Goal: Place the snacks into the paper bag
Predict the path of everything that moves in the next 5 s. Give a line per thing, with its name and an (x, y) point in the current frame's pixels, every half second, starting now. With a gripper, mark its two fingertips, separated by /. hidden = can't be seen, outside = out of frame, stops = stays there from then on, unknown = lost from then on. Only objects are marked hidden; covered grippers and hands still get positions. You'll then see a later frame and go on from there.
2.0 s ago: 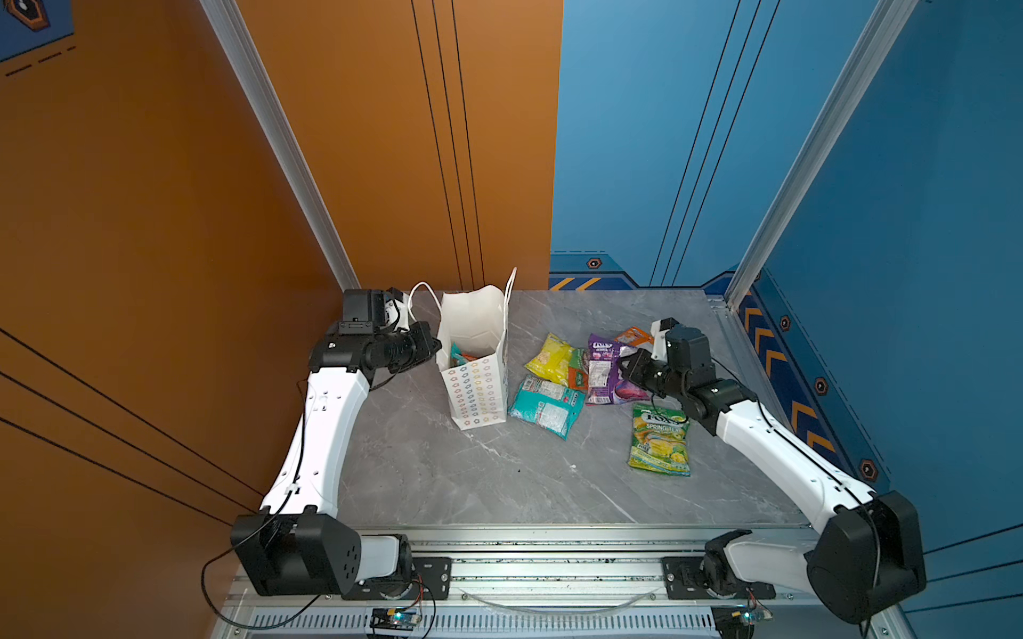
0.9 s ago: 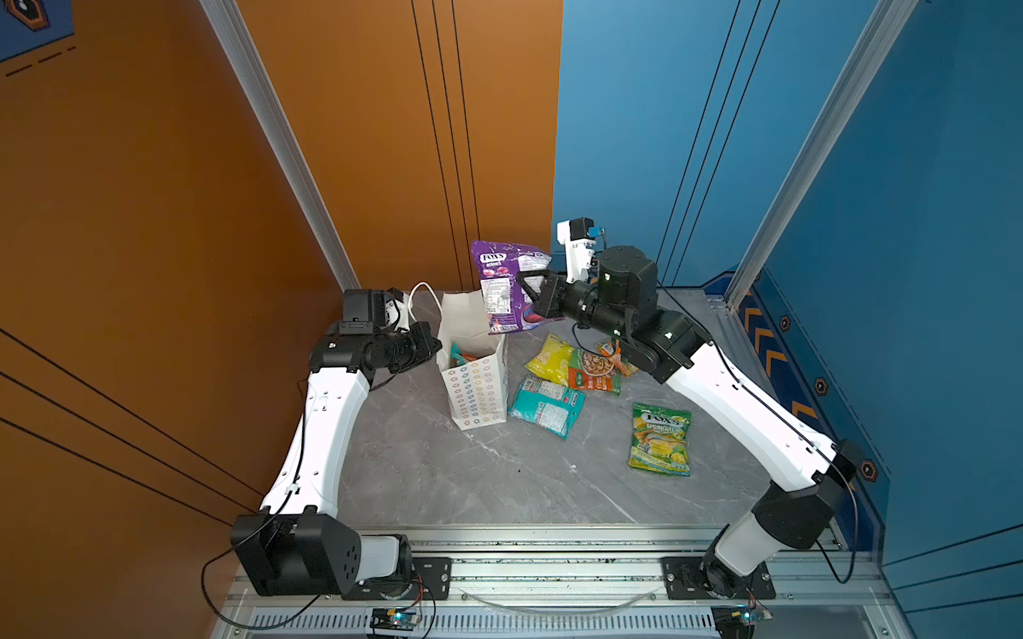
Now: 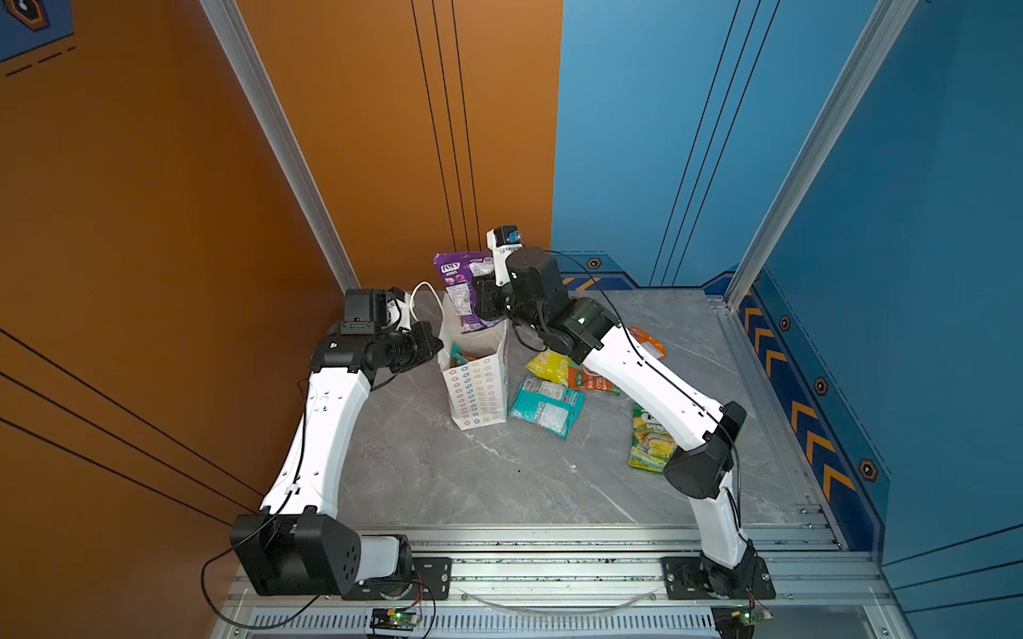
purple snack bag: (470, 291) (471, 307) (465, 321) (462, 326) (463, 327) (467, 352) (467, 360) stops
robot's right gripper: (475, 280)/(477, 280) (477, 295)/(479, 295) (466, 308)/(468, 308) (458, 313)/(460, 313) (464, 315)/(466, 315) (460, 313)/(475, 316) (499, 281)/(519, 283) (565, 338)/(599, 340) (575, 377)/(609, 379) (637, 392)/(671, 405) (665, 424)/(693, 444)

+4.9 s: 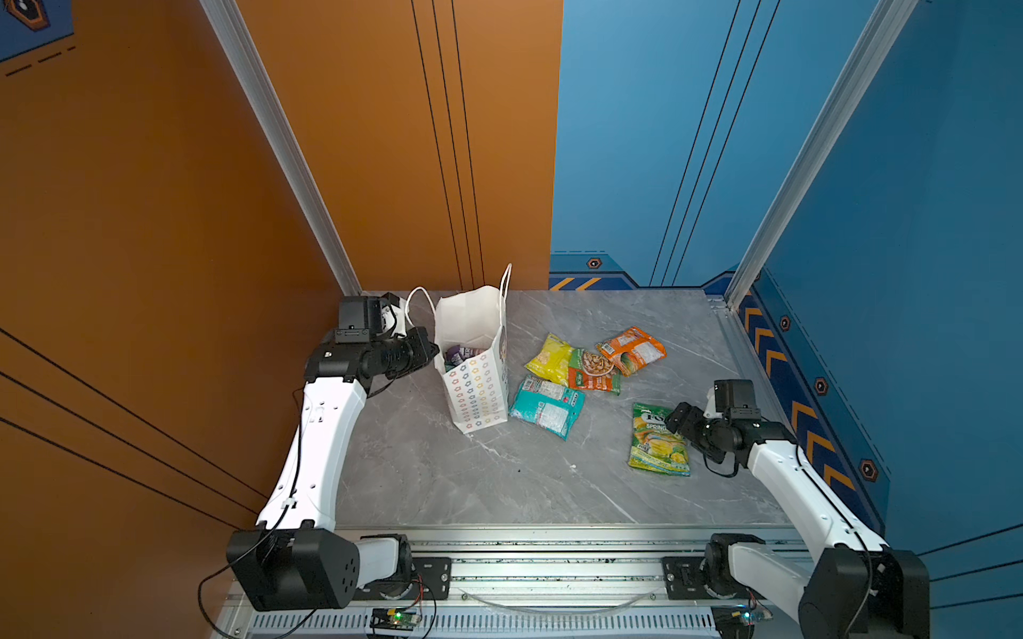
green Fox's candy bag: (659, 439) (659, 439) (657, 435) (648, 423) (640, 399) (612, 346) (563, 287) (518, 259) (481, 270) (467, 288) (469, 310)
robot's right gripper: (666, 421)/(695, 441) (662, 436)/(685, 453) (664, 436)/(676, 445) (660, 429)/(660, 430) (650, 397)/(651, 398) (624, 346)/(625, 347) (580, 284)/(581, 284) (532, 254)/(533, 254) (483, 262)/(484, 262) (483, 283)/(484, 283) (481, 309)/(481, 309)

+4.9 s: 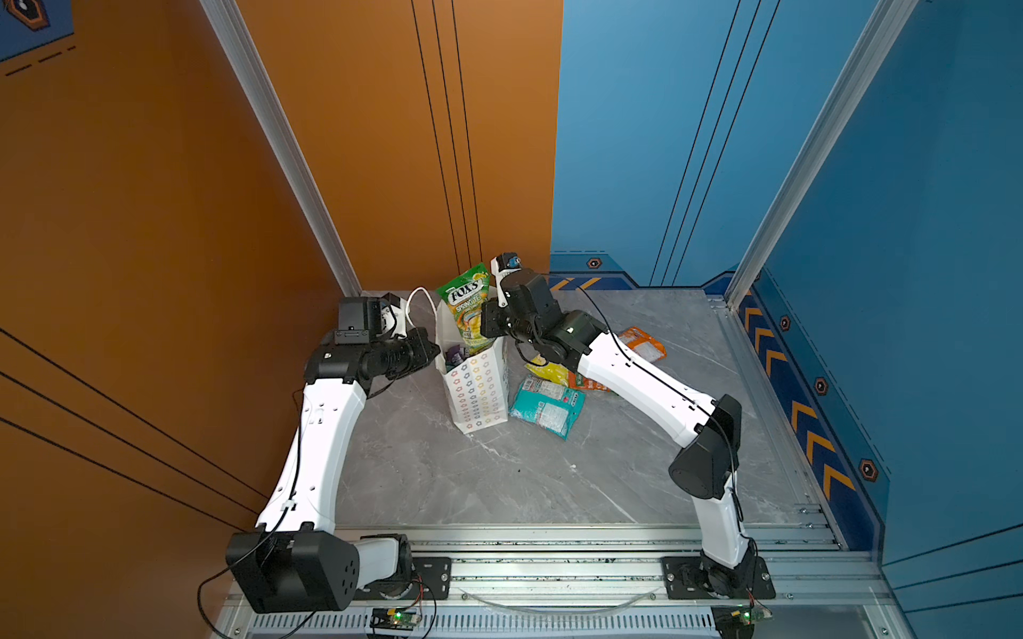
green Fox's candy bag: (472, 308) (462, 313) (455, 318) (458, 324) (462, 327) (472, 339) stops
robot's right gripper: (483, 306)/(484, 306) (473, 308)/(474, 308) (462, 316)/(463, 316) (474, 320)/(475, 320) (476, 322)/(477, 322) (488, 283)/(504, 288) (537, 321)/(570, 322) (555, 366)/(587, 365) (547, 386)/(576, 385) (554, 410)/(582, 410) (557, 405)/(586, 404)

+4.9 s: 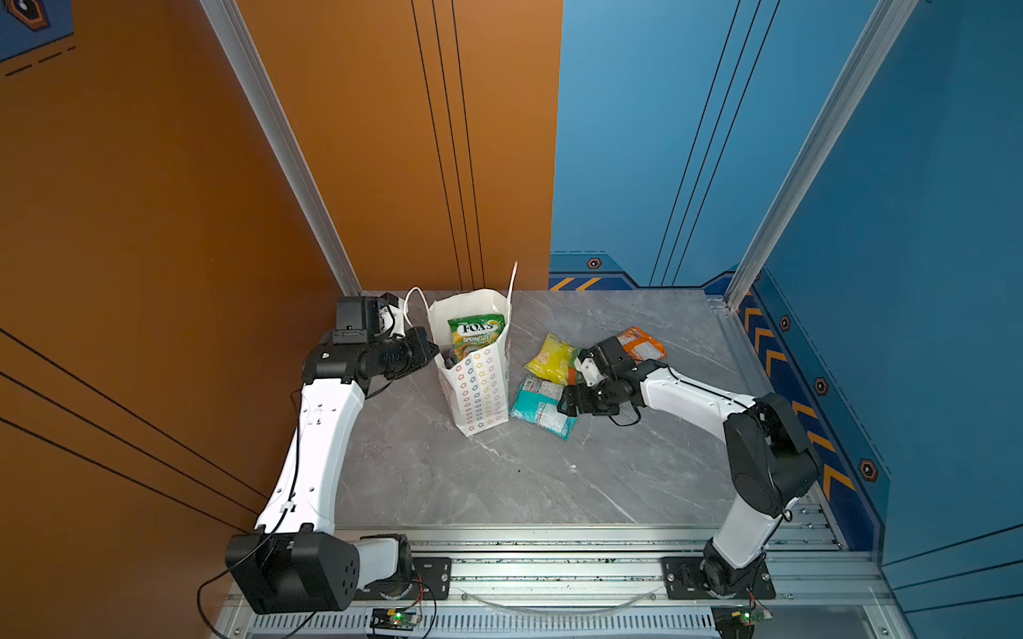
teal snack pouch: (547, 406) (547, 407) (547, 409) (547, 409) (548, 413) (548, 422) (547, 423) (539, 423) (539, 414) (553, 379) (546, 316)
robot's right gripper: (559, 410)/(587, 409) (550, 394)/(577, 391) (554, 414)/(580, 412) (551, 395)/(576, 392) (551, 408)/(576, 406) (550, 414)/(576, 414) (551, 418)/(574, 421) (538, 421)/(552, 426) (547, 414)/(547, 415) (558, 382)/(559, 382) (559, 311)/(559, 311)

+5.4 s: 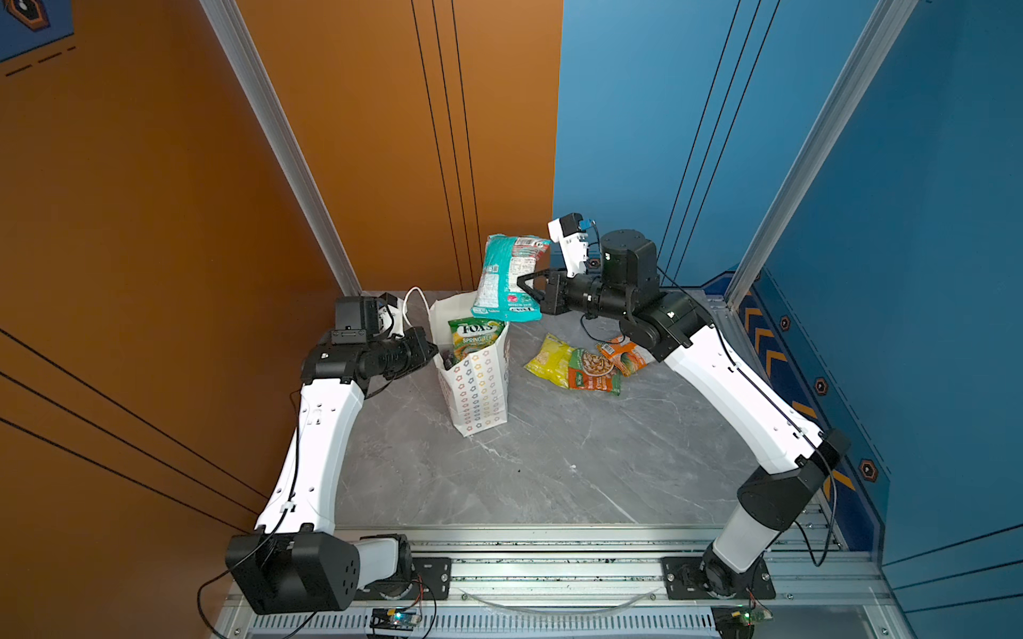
teal snack pouch: (511, 278) (482, 285) (474, 312) (472, 333) (471, 339) (470, 352) stops
robot's right gripper: (519, 281)/(520, 281) (483, 279)/(483, 279) (472, 315)/(473, 315) (474, 338)/(474, 338) (474, 342)/(476, 341) (498, 322)/(517, 316) (589, 337)/(617, 343) (630, 348)/(653, 366) (629, 355)/(647, 377) (630, 360)/(637, 372) (632, 362)/(632, 363)

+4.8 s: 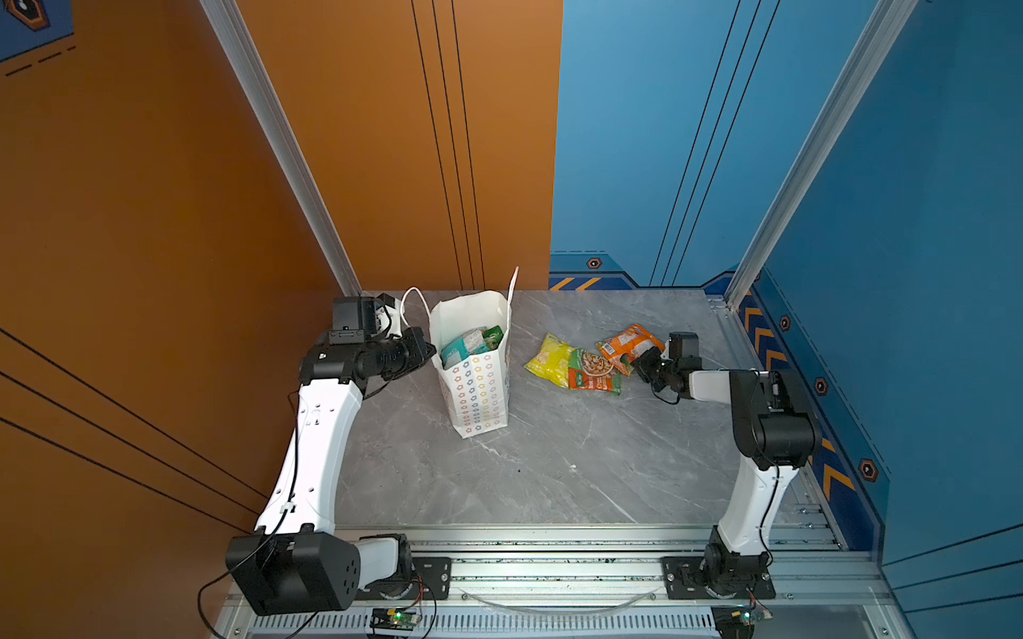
orange snack bag: (631, 348) (614, 356) (577, 370) (561, 401) (559, 420) (558, 421) (554, 419) (553, 415) (552, 366) (525, 308) (499, 251)
robot's right gripper: (633, 364)/(633, 364) (621, 354)/(621, 354) (579, 357)/(579, 357) (568, 412)/(568, 412) (571, 426)/(585, 428) (571, 422)/(587, 431) (563, 411)/(572, 420) (568, 409)/(569, 410) (572, 344)/(573, 344) (552, 273)/(553, 273) (506, 244)/(507, 244)

